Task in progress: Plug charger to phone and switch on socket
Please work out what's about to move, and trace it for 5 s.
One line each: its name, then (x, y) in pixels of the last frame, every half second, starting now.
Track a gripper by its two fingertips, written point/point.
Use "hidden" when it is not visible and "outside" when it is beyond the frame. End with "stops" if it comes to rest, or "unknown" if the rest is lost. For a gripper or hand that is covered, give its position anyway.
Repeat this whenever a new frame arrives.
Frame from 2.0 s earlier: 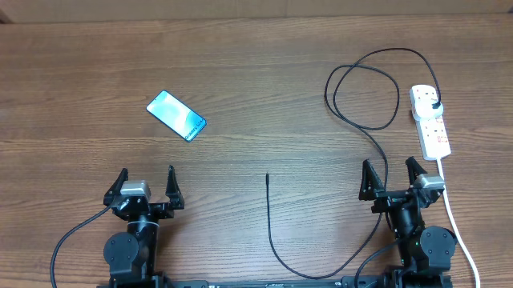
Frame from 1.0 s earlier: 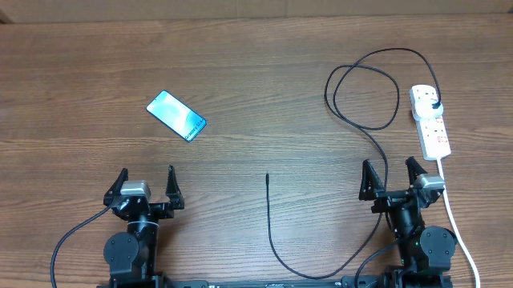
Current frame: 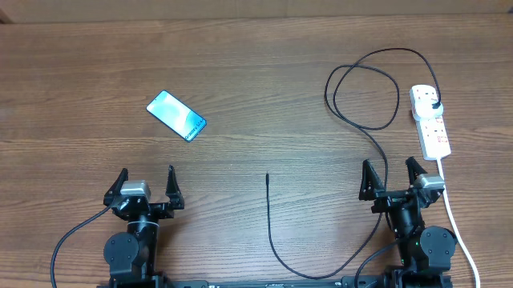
robot's left gripper: (128, 171)/(171, 168) (128, 171)/(171, 168) (128, 171)/(171, 168) (127, 171)/(171, 168) (127, 171)/(171, 168) (128, 171)/(171, 168) (111, 156)/(158, 150) (134, 124)/(175, 122) (133, 109)/(170, 93) (138, 92)/(174, 70) (141, 101)/(173, 71)

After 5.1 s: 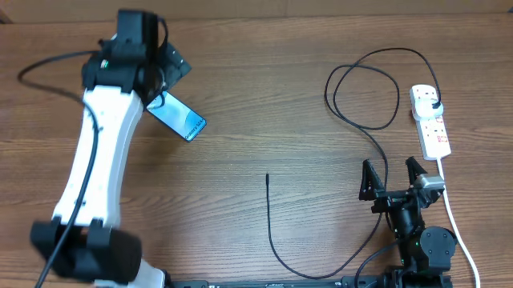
robot's left gripper: (143, 97)/(175, 67) (161, 102)/(189, 76) (170, 116)/(195, 92) (173, 120)/(196, 94) (170, 119)/(192, 92) (169, 128)/(190, 103) stops

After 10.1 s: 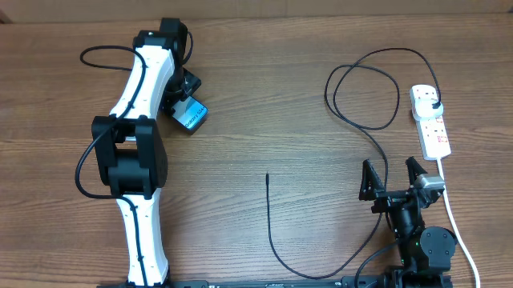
blue-screen smartphone: (179, 106) (196, 88) (215, 73) (236, 71) (248, 71) stops
robot's left gripper: (171, 114)/(188, 96) (182, 94)/(200, 75) (215, 83)/(230, 61) (235, 82)/(246, 56) (245, 81)/(251, 52) stops

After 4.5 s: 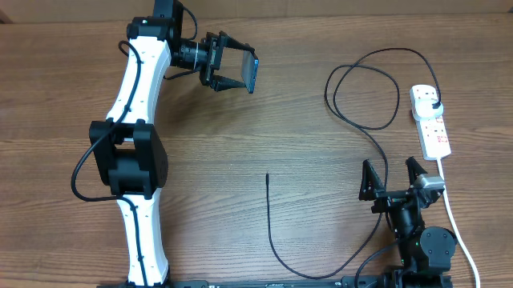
blue-screen smartphone: (249, 70) (249, 71) (249, 71) (246, 74) (240, 79) (234, 90) (235, 99) stops
robot's left gripper: (246, 80)/(253, 51) (246, 80)/(253, 51) (246, 82)/(253, 52) (246, 82)/(253, 52) (239, 88)/(248, 61) (233, 106)/(248, 83) (232, 112)/(249, 91) stops
robot's right gripper: (368, 162)/(408, 159) (368, 162)/(408, 159) (368, 162)/(408, 159) (368, 162)/(408, 159) (368, 162)/(408, 159) (368, 162)/(408, 159) (368, 162)/(408, 159) (372, 159)/(411, 157) (374, 151)/(414, 149) (349, 127)/(381, 126) (342, 128)/(372, 126)

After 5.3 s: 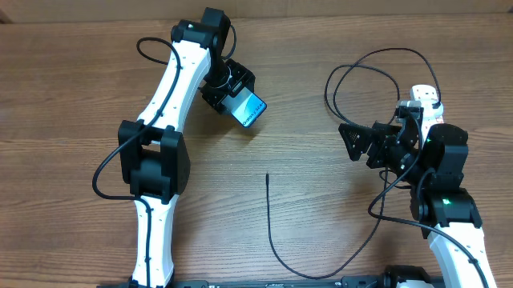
blue-screen smartphone: (236, 101) (236, 101) (243, 102) (254, 104) (263, 105) (270, 107) (282, 112) (287, 114) (296, 117) (302, 116) (308, 120)
robot's left gripper: (233, 112)/(251, 92) (233, 112)/(251, 92) (233, 112)/(251, 91) (243, 114)/(261, 94) (256, 116)/(275, 97) (264, 119)/(283, 99) (278, 123)/(297, 104) (283, 125)/(303, 105) (292, 128)/(312, 108) (300, 129)/(322, 110) (304, 132)/(325, 112)
robot's right gripper: (342, 127)/(372, 125) (342, 127)/(372, 125) (336, 115)/(356, 123) (320, 118)/(335, 127) (302, 123)/(321, 133) (296, 123)/(318, 134) (297, 122)/(318, 134) (297, 122)/(319, 133) (301, 123)/(324, 136) (305, 124)/(322, 134) (309, 124)/(323, 132)

